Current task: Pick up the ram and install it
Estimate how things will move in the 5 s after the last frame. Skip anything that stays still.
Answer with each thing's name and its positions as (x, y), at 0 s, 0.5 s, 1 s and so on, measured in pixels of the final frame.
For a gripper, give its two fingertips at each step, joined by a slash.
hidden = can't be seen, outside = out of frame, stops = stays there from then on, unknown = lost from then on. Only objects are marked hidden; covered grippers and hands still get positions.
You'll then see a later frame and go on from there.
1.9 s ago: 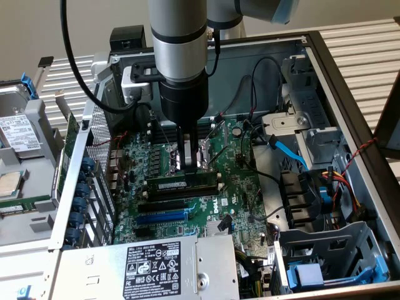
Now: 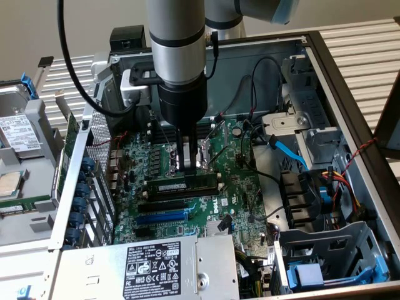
black gripper: (189, 184)/(189, 180) (189, 185)/(189, 179) (189, 186)/(189, 178) (189, 188)/(188, 178) (189, 189)/(188, 177) (188, 187)/(188, 175) (188, 185)/(187, 174) stops

